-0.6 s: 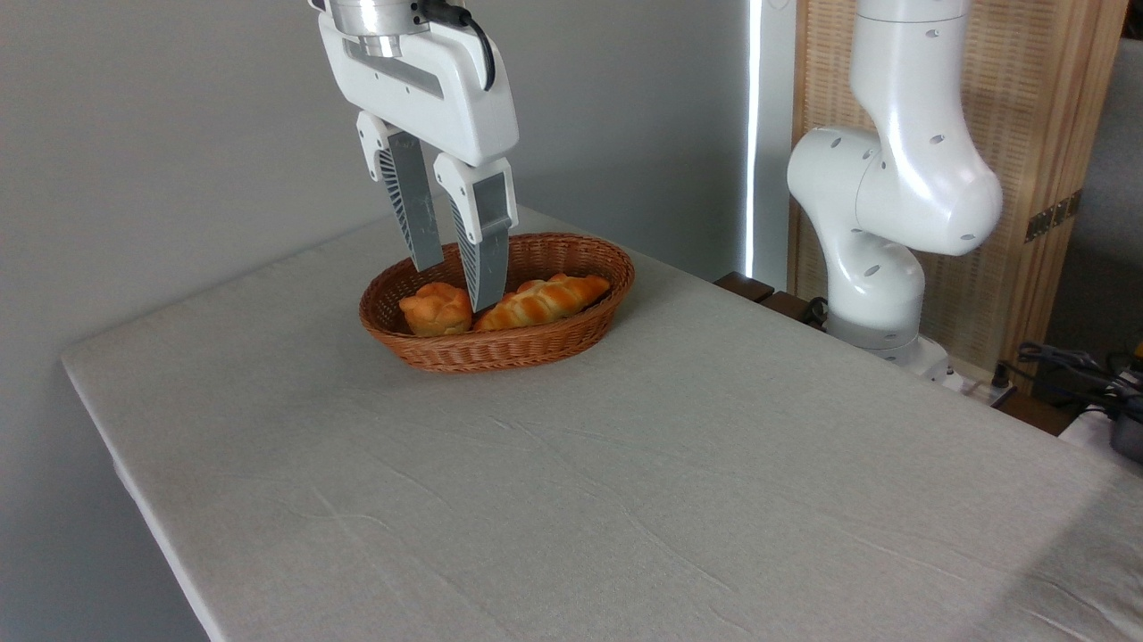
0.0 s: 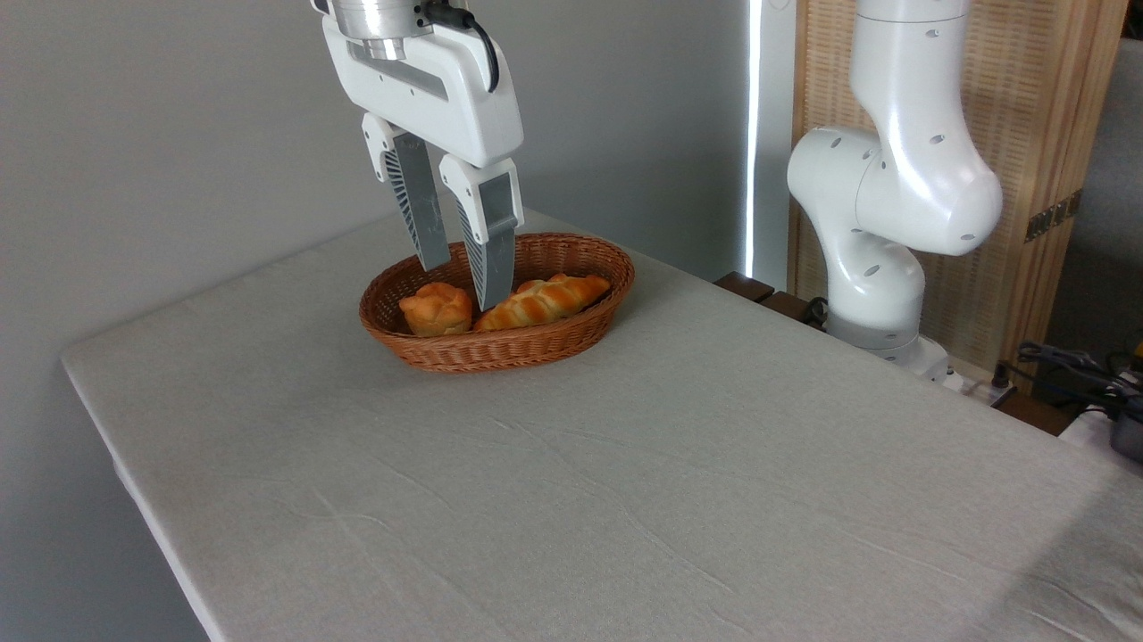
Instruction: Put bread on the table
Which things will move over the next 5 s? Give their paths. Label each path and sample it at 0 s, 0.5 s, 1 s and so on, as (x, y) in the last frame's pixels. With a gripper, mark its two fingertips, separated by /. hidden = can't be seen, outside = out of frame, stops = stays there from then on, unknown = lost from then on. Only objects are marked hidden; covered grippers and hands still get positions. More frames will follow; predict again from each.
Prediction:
round bread bun: (436, 314) (436, 314) (436, 314) (436, 314) (437, 315) (433, 322) (410, 354) (388, 386) (370, 414) (369, 426) (368, 438)
robot gripper: (436, 266)/(491, 309) (432, 274)/(464, 308) (429, 282)/(436, 307) (430, 291)/(432, 311) (432, 301)/(433, 317) (429, 315)/(430, 328) (404, 348)/(409, 360) (379, 380)/(388, 393) (362, 398)/(378, 413) (377, 354)/(408, 380) (392, 310)/(438, 347)

